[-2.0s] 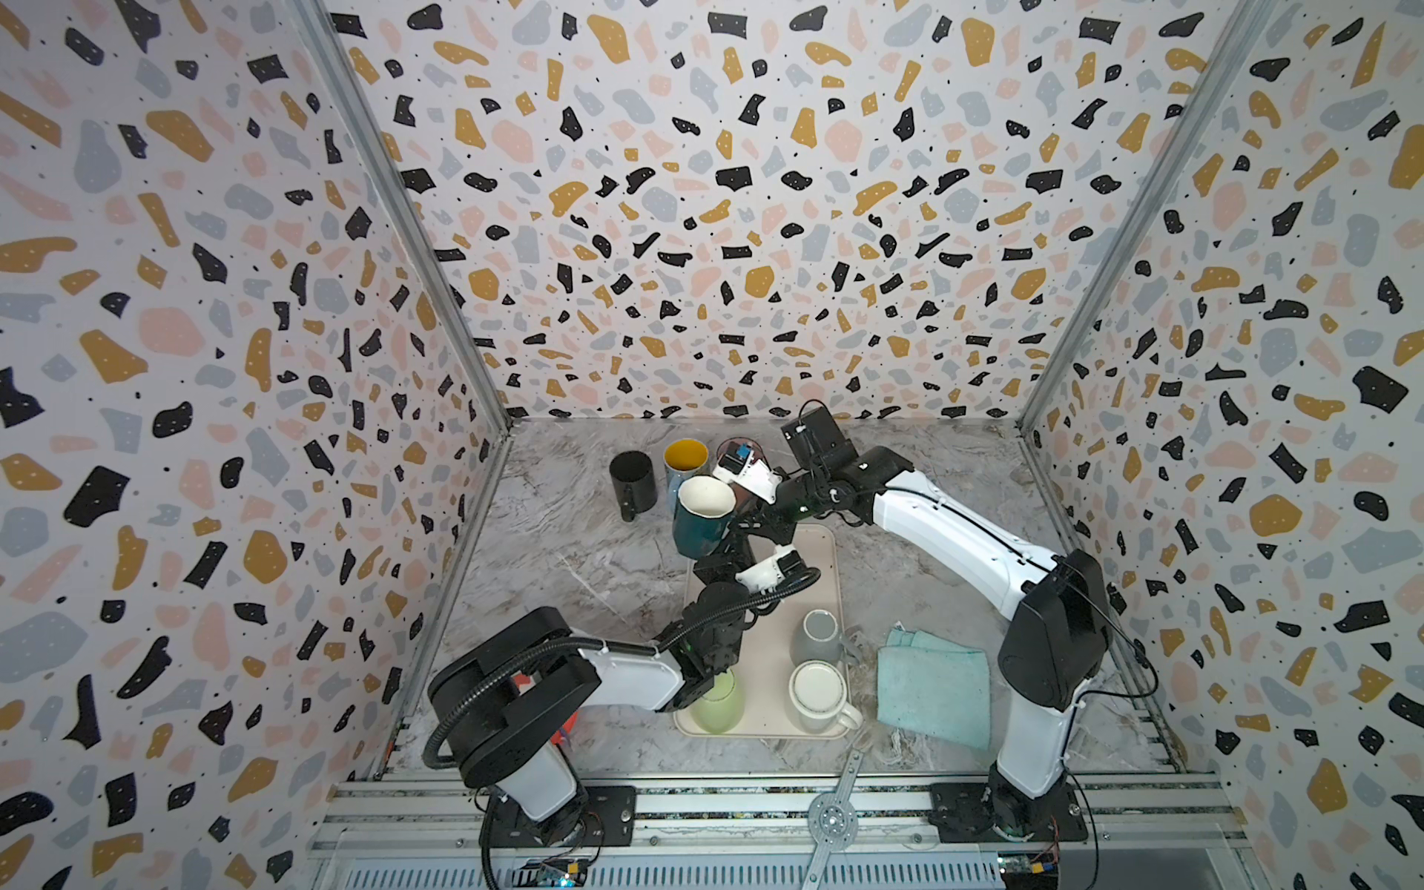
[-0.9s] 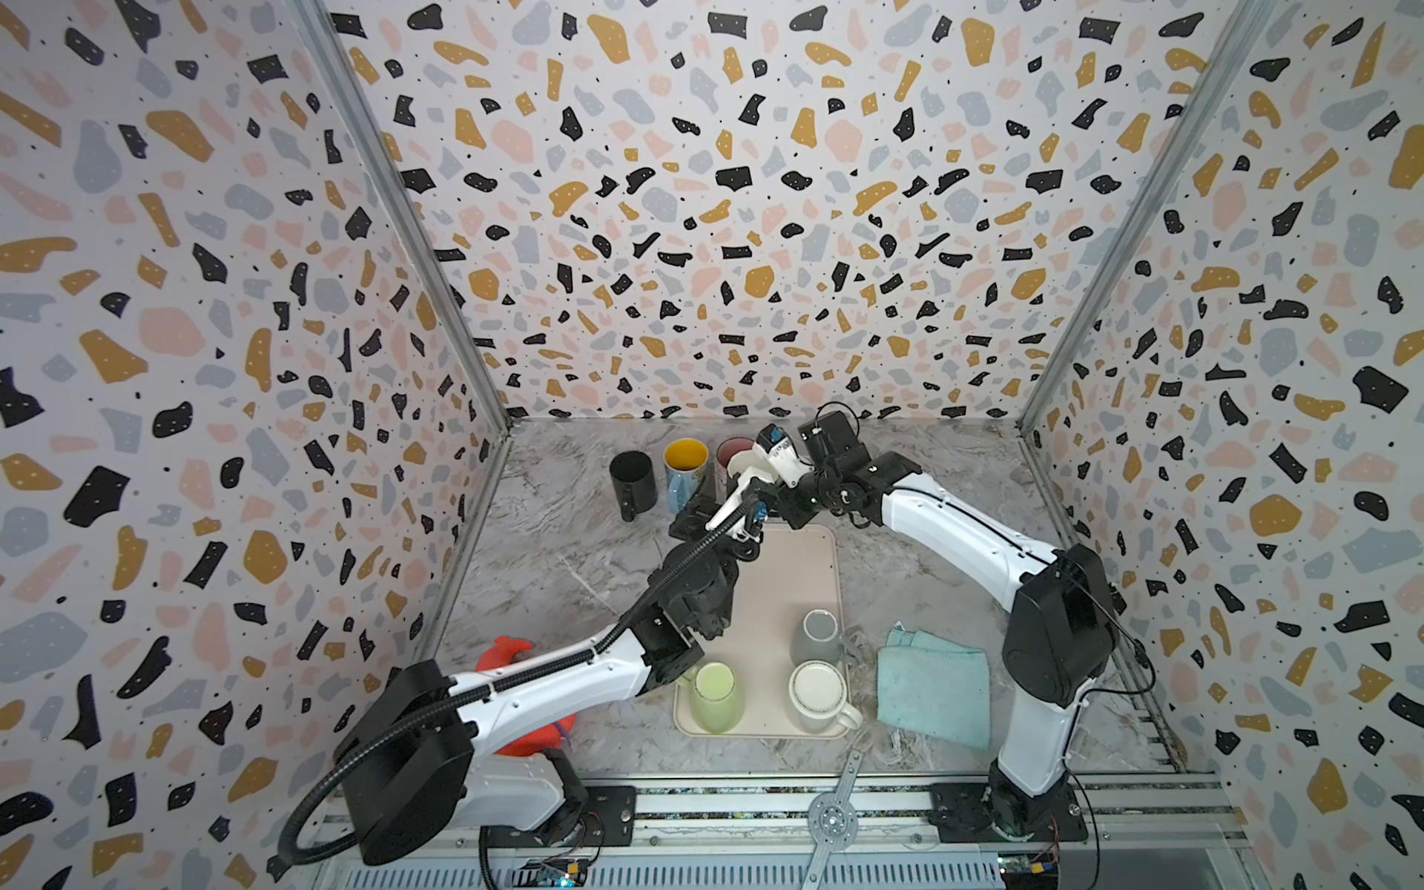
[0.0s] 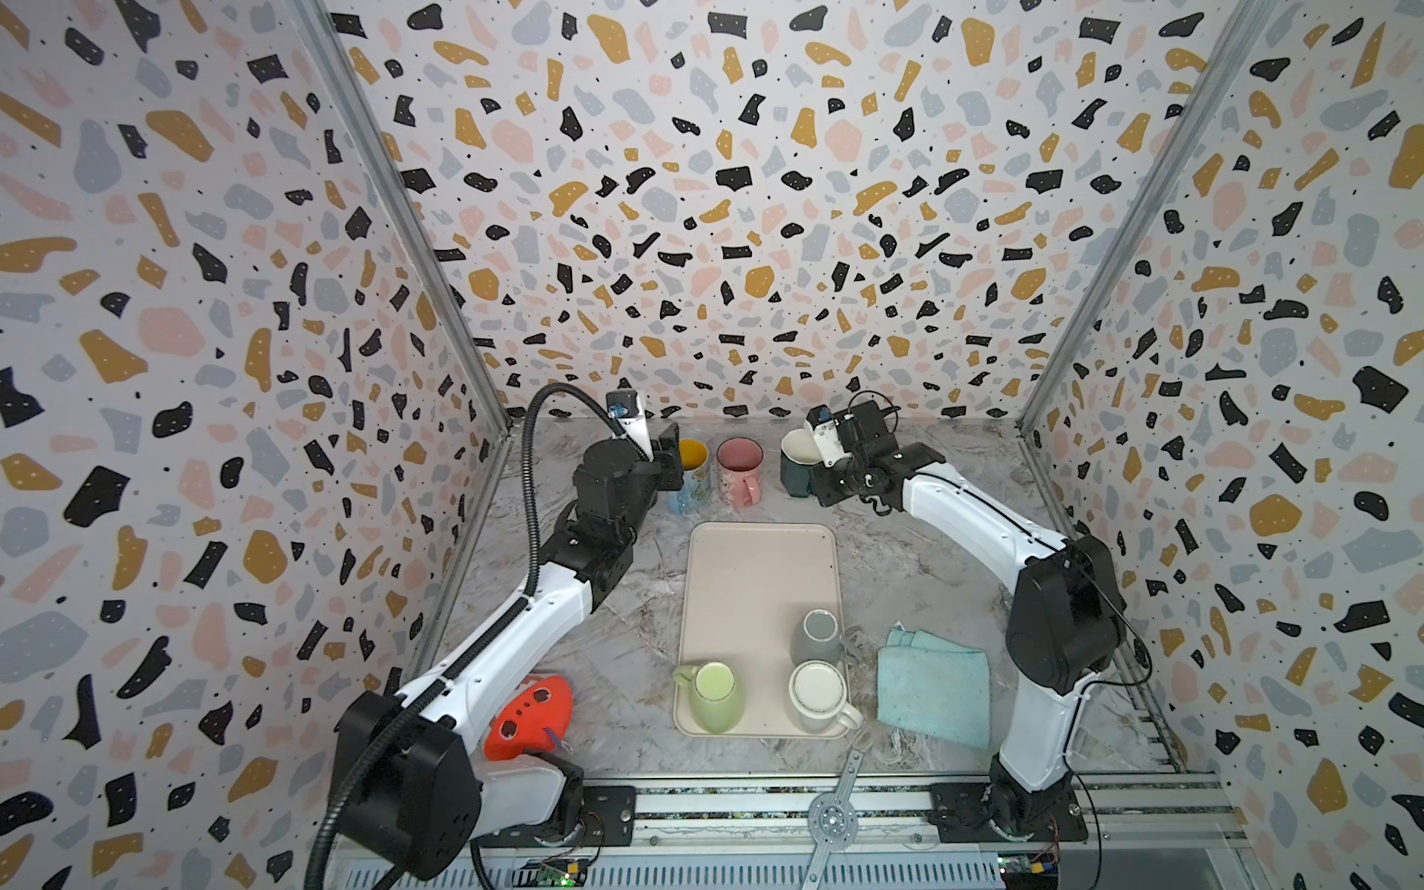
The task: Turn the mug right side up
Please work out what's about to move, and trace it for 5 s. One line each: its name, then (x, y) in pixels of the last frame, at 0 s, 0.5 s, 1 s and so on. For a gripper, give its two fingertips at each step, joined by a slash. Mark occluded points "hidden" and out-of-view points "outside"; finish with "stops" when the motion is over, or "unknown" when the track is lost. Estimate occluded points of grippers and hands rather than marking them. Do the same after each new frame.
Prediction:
robot's right gripper: (811, 481)/(819, 478) (804, 482)/(811, 479) (799, 477)/(806, 474) (798, 485)/(805, 482) (798, 485)/(805, 482) (798, 486)/(805, 483) (795, 486)/(806, 483) (790, 489)/(812, 482) (802, 476)/(834, 467) (844, 519)/(873, 521) (866, 594)/(886, 617)

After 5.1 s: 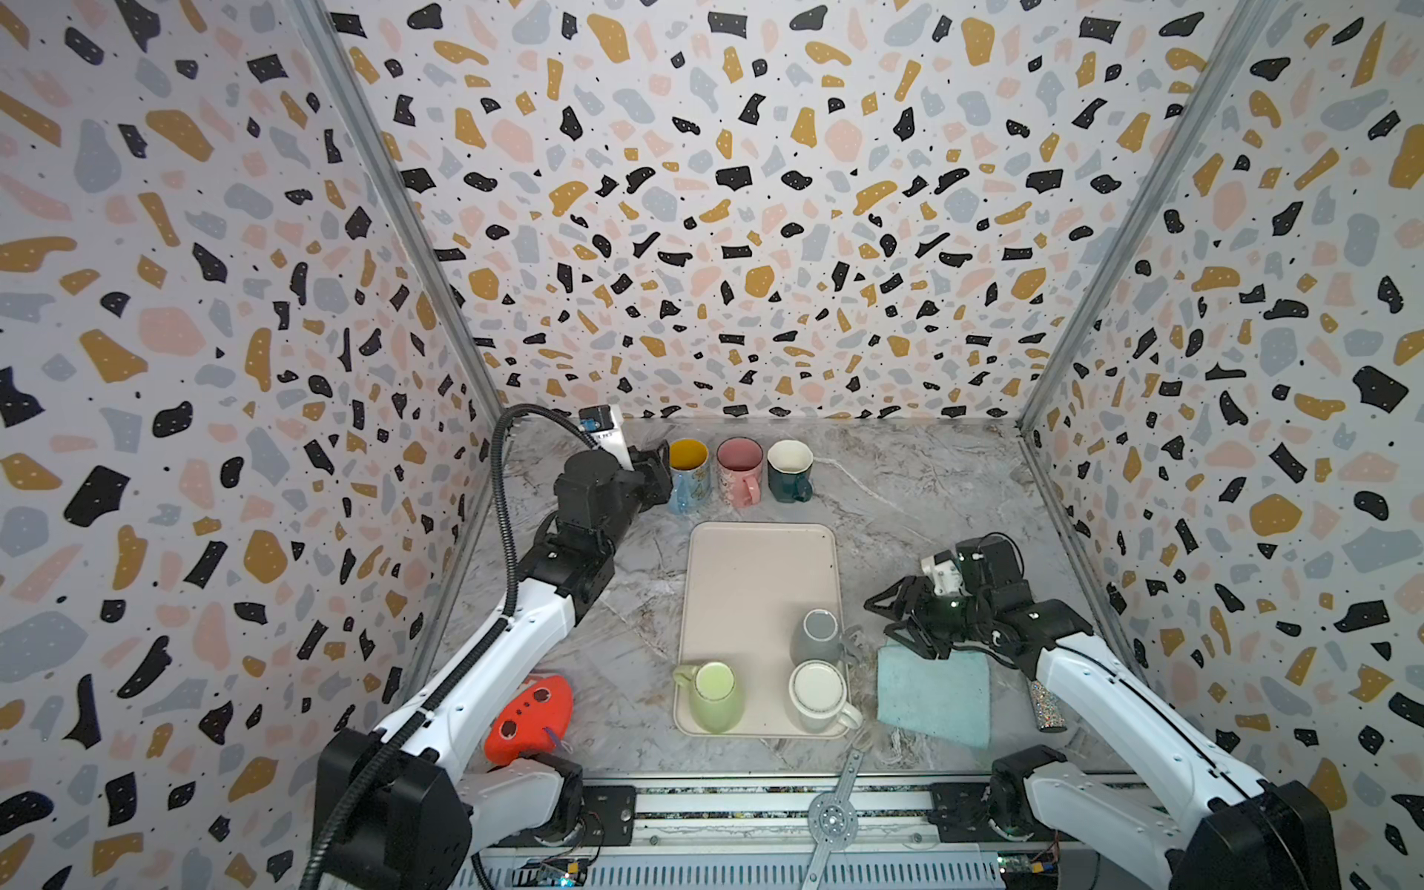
gray mug: (819, 636) (819, 636) (819, 636) (819, 636) (817, 636) (814, 637) (814, 638) (816, 634) (821, 601) (818, 566) (813, 535)
robot's left gripper: (635, 449)/(664, 444) (631, 458)/(661, 451) (626, 458)/(656, 451) (624, 462)/(654, 455) (618, 462)/(648, 454) (615, 462)/(645, 454) (612, 462)/(643, 454) (610, 463)/(641, 455) (608, 461)/(639, 453) (616, 457)/(647, 450) (655, 437)/(682, 432)
robot's right gripper: (866, 606)/(884, 630) (868, 639)/(876, 674) (864, 642)/(866, 675) (855, 636)/(857, 668) (843, 630)/(845, 657) (839, 630)/(840, 646) (834, 616)/(834, 623) (827, 603)/(827, 608) (821, 564)/(821, 568) (815, 519)/(816, 522) (788, 500)/(790, 500)

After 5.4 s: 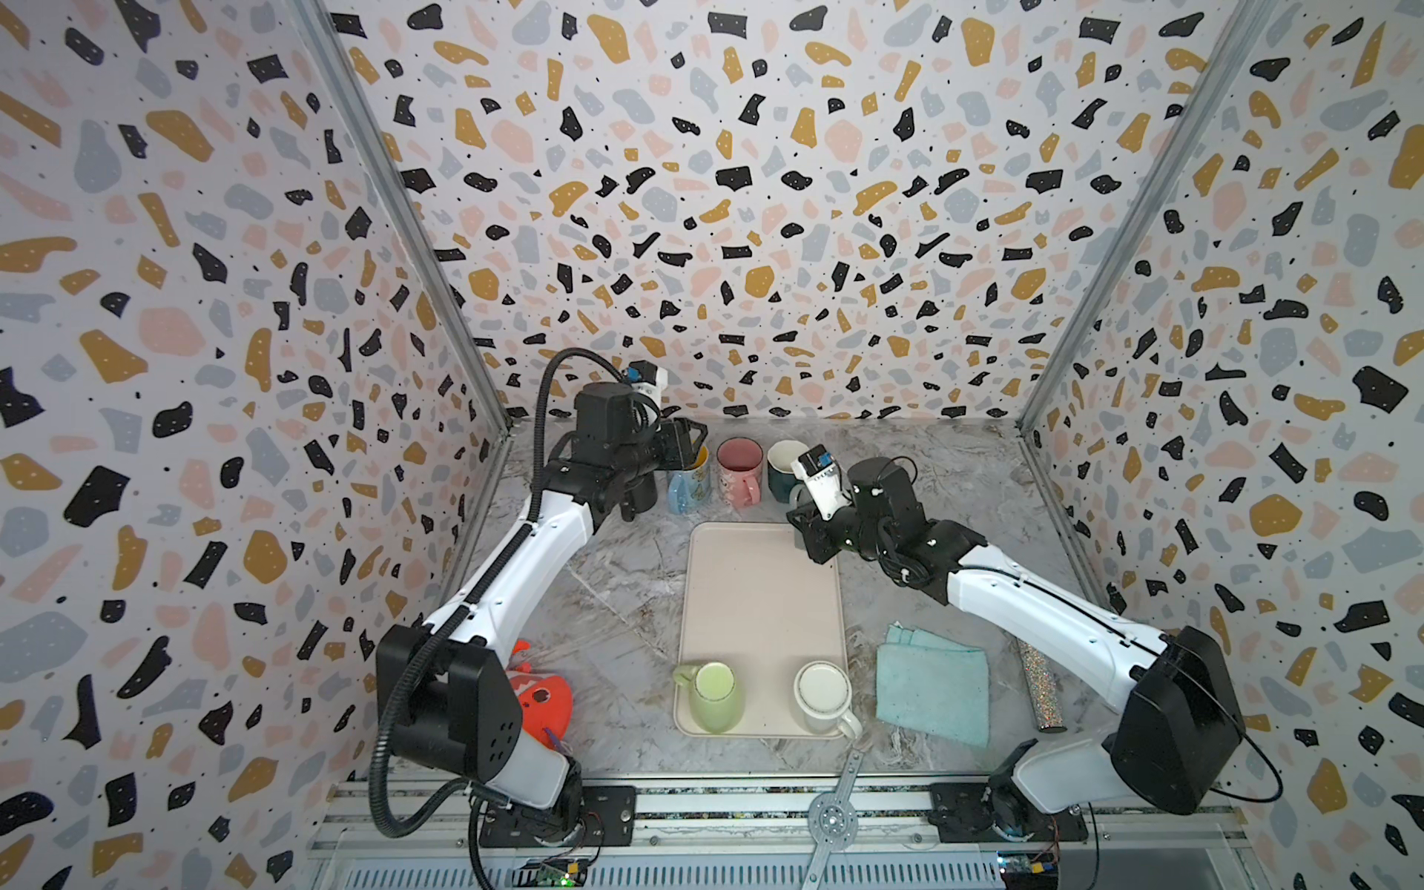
robot's left gripper: (682, 431)/(706, 430) (702, 435)/(727, 442) (733, 461)/(757, 477) (762, 486)/(782, 509) (760, 488)/(780, 512) (768, 499)/(784, 526) (772, 509)/(784, 531) (782, 517)/(788, 530) (786, 520)/(789, 526) (793, 521)/(796, 526) (803, 517)/(806, 522)
robot's right gripper: (787, 517)/(790, 514) (786, 526)/(789, 523) (785, 526)/(787, 523) (786, 515)/(788, 511) (784, 514)/(786, 511) (782, 516)/(784, 513) (780, 517)/(782, 514) (780, 517)/(782, 514) (783, 517)/(785, 514) (791, 523)/(798, 514) (814, 520)/(825, 507)

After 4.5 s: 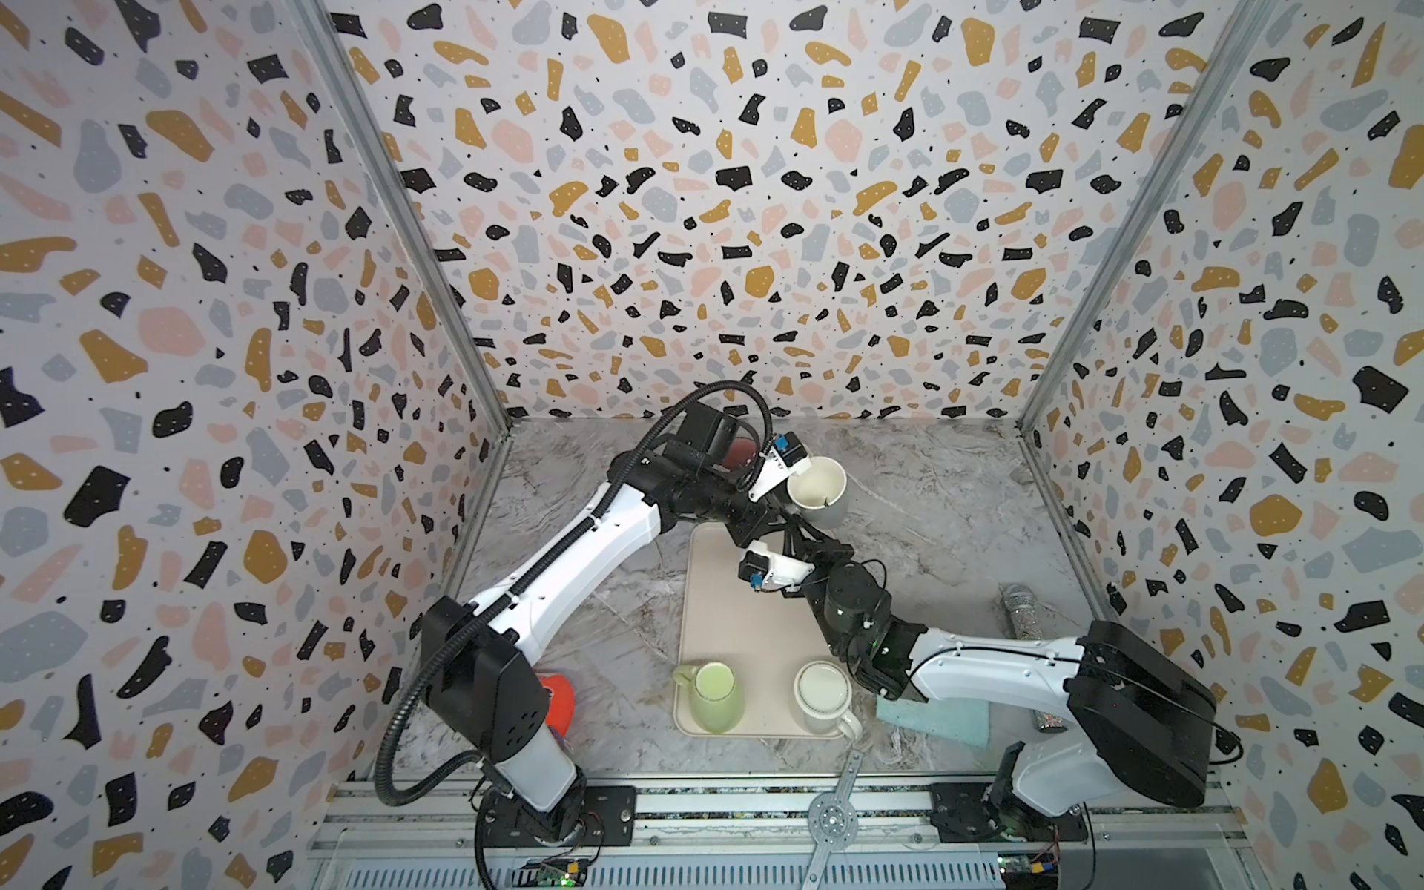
gray mug: (817, 489) (825, 487) (832, 492) (841, 479) (849, 467) (844, 471) stops
robot's left gripper: (792, 521)/(795, 526) (803, 517)/(806, 521) (812, 518)/(816, 521) (838, 499)/(842, 502) (841, 491)/(845, 494) (836, 498)/(841, 500) (834, 496)/(839, 498) (832, 493)/(842, 498) (825, 494)/(839, 501) (793, 469)/(810, 477) (733, 460)/(757, 467)
robot's right gripper: (791, 523)/(796, 514) (810, 522)/(821, 510) (872, 500)/(892, 489) (896, 499)/(919, 489) (906, 500)/(931, 491) (909, 500)/(935, 491) (907, 501)/(934, 491) (906, 502)/(934, 492) (902, 508)/(934, 496) (872, 477)/(908, 467) (874, 573)/(885, 588)

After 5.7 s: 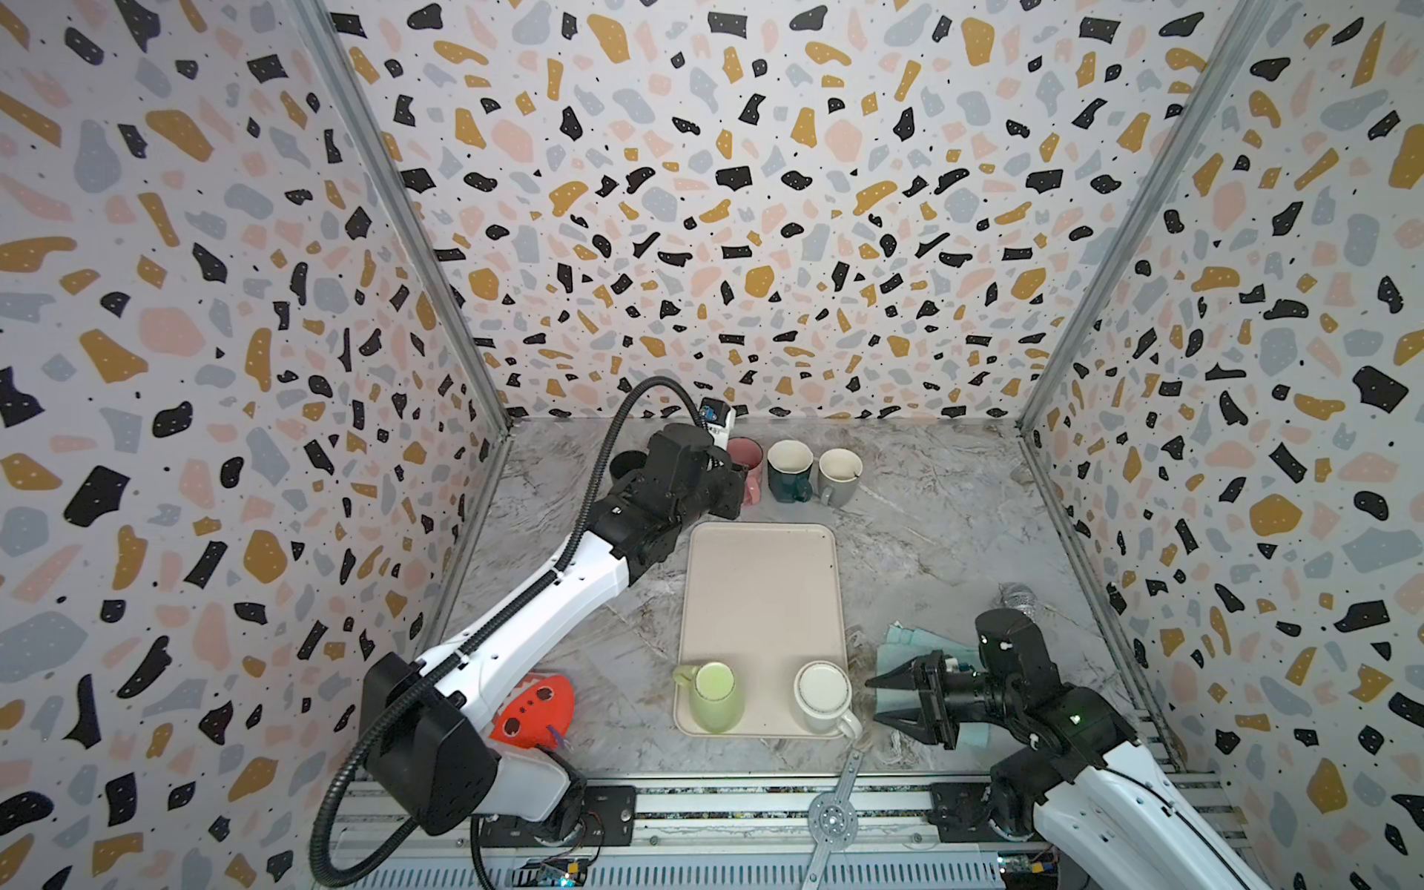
white mug with red interior: (823, 699) (823, 699) (823, 699) (822, 697) (814, 689) (807, 687) (803, 685) (802, 684) (803, 686) (814, 677) (820, 631)
robot's left gripper: (720, 463)/(745, 469) (711, 464)/(736, 470) (706, 467)/(732, 472) (704, 469)/(729, 473) (700, 469)/(725, 473) (700, 472)/(725, 476) stops
robot's right gripper: (866, 685)/(874, 718) (863, 718)/(872, 751) (851, 709)/(861, 745) (851, 703)/(860, 737) (852, 691)/(858, 722) (846, 682)/(851, 710) (838, 679)/(842, 705) (835, 672)/(838, 697) (833, 672)/(835, 687) (833, 657)/(834, 666) (821, 592)/(822, 598)

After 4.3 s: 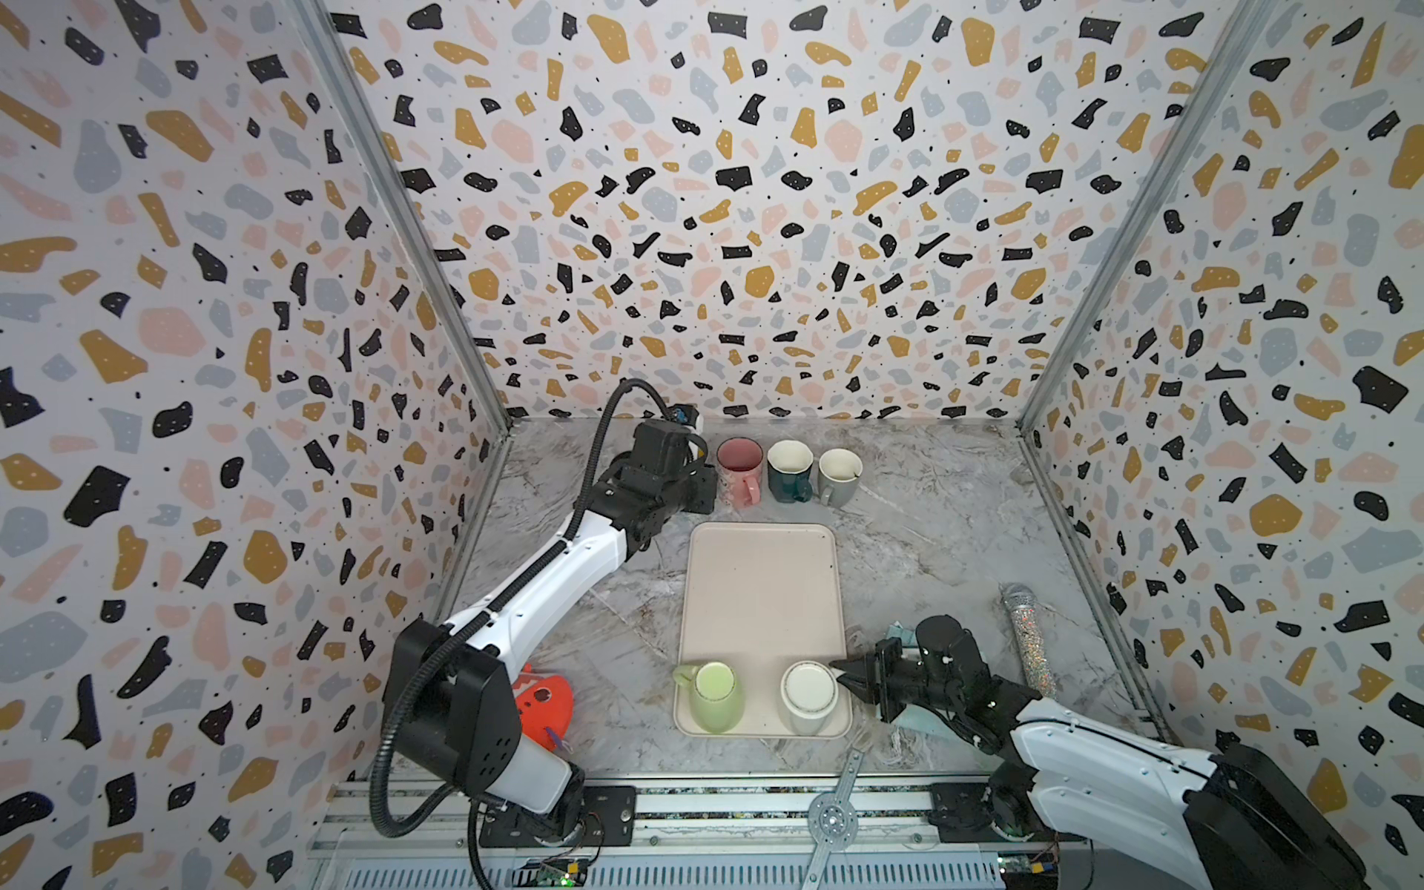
white mug with red interior: (810, 696) (821, 647) (819, 607) (821, 576) (823, 545) (825, 514) stops
robot's left gripper: (691, 474)/(715, 477) (692, 477)/(716, 481) (692, 475)/(716, 478) (708, 454)/(730, 460) (722, 439)/(744, 452) (769, 485)/(786, 505) (775, 499)/(791, 522) (782, 507)/(798, 530) (788, 514)/(800, 532) (791, 518)/(795, 524) (799, 514)/(803, 519)
robot's right gripper: (832, 667)/(833, 676) (830, 609)/(830, 616) (811, 571)/(814, 575) (780, 565)/(786, 562) (783, 560)/(787, 555) (787, 535)/(790, 531) (784, 531)/(787, 527) (781, 528)/(784, 523) (780, 526)/(783, 522) (780, 526)/(783, 522) (790, 540)/(801, 526)

